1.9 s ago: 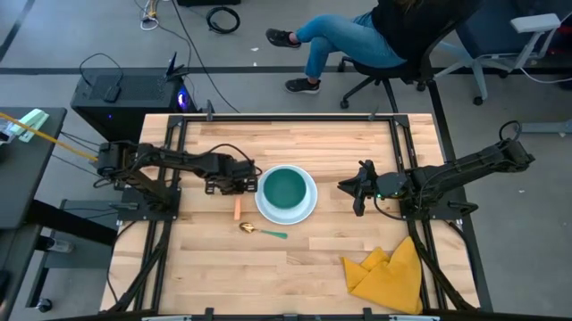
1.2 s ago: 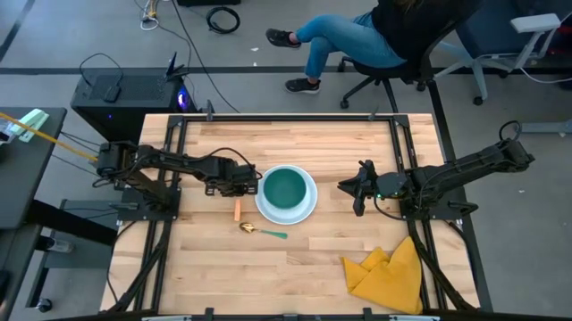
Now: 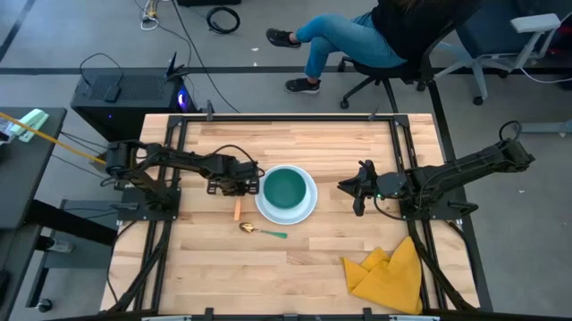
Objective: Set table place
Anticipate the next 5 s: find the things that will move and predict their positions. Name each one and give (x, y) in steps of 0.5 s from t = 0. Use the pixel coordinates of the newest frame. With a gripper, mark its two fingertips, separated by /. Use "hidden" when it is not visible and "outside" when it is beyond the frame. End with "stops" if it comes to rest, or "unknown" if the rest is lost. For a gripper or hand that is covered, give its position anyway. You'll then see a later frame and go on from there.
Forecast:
robot's left gripper: (239, 194)/(241, 194) (239, 195)/(241, 195) (239, 195)/(242, 195) (238, 195)/(243, 195) (238, 195)/(243, 195) (237, 195)/(244, 195) (235, 195)/(243, 195) (235, 194)/(243, 195) (239, 188)/(248, 187) (233, 199)/(239, 202) (222, 227)/(226, 232)

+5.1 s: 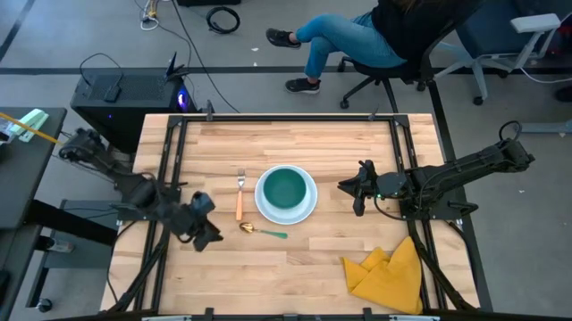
robot's left gripper: (220, 232)/(223, 238) (216, 239)/(215, 249) (216, 239)/(215, 250) (215, 240)/(214, 251) (226, 238)/(221, 250) (248, 205)/(244, 216) (244, 180)/(243, 190) (234, 184)/(233, 193) (232, 193)/(230, 203) (232, 192)/(229, 202) (231, 188)/(230, 198)

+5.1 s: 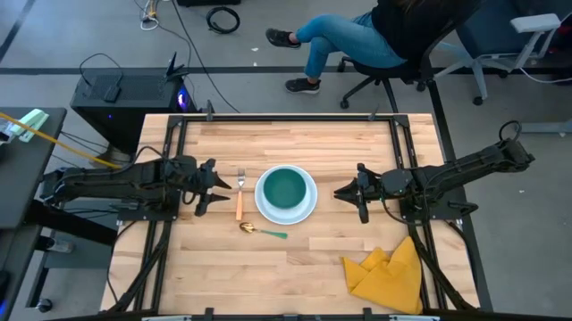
robot's right gripper: (334, 196)/(334, 192) (332, 185)/(332, 181) (303, 171)/(301, 166) (270, 207)/(269, 203) (264, 234)/(263, 230) (262, 227)/(261, 223) (264, 233)/(263, 229) (265, 237)/(264, 234) (263, 235)/(262, 231) (244, 232)/(243, 228) (258, 231)/(257, 227)

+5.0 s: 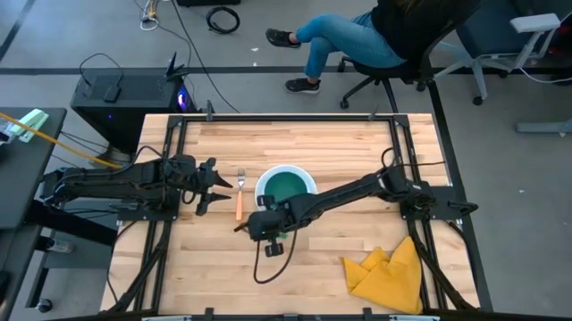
robot's right gripper: (258, 231)/(257, 227) (265, 230)/(264, 223) (260, 234)/(259, 226) (260, 237)/(259, 230) (260, 238)/(259, 231) (260, 237)/(258, 230) (262, 237)/(261, 230) (262, 236)/(261, 229) (262, 235)/(261, 231) (258, 237)/(258, 237) (259, 242)/(259, 241)

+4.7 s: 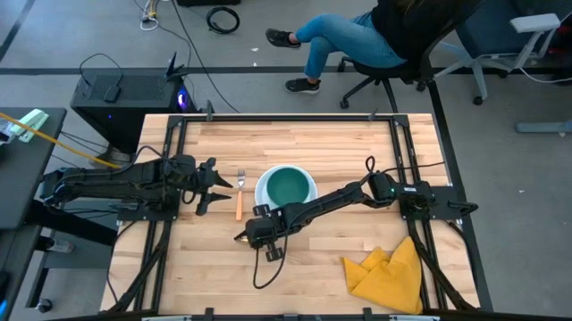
gold spoon with green handle: (263, 236) (262, 237) (262, 239) (262, 238) (261, 238) (261, 237) (261, 237) (260, 236) (268, 210) (279, 178) (289, 146)
robot's right gripper: (258, 239)/(258, 238) (259, 242)/(259, 240) (261, 243)/(260, 239) (261, 242)/(259, 236) (259, 243)/(258, 237) (258, 241)/(257, 236) (261, 241)/(260, 236) (263, 240)/(263, 238) (260, 245)/(260, 245) (253, 230)/(253, 230) (284, 153)/(284, 153)

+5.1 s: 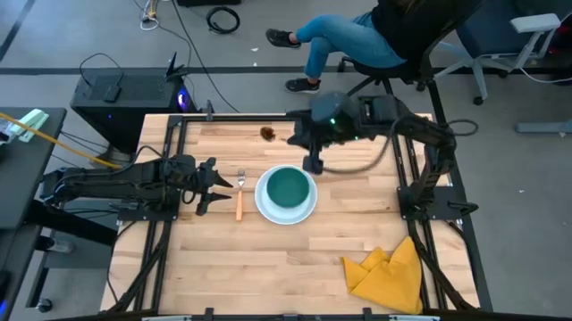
gold spoon with green handle: (291, 139) (291, 166) (298, 181) (294, 184) (294, 186) stops
robot's right gripper: (290, 143)/(290, 143) (292, 165)/(292, 165) (300, 181)/(300, 181) (295, 184)/(295, 184) (294, 186)/(294, 186) (294, 185)/(294, 185) (293, 187)/(295, 183) (295, 186)/(297, 182) (317, 168)/(318, 164) (354, 196)/(355, 192) (335, 189)/(335, 185)

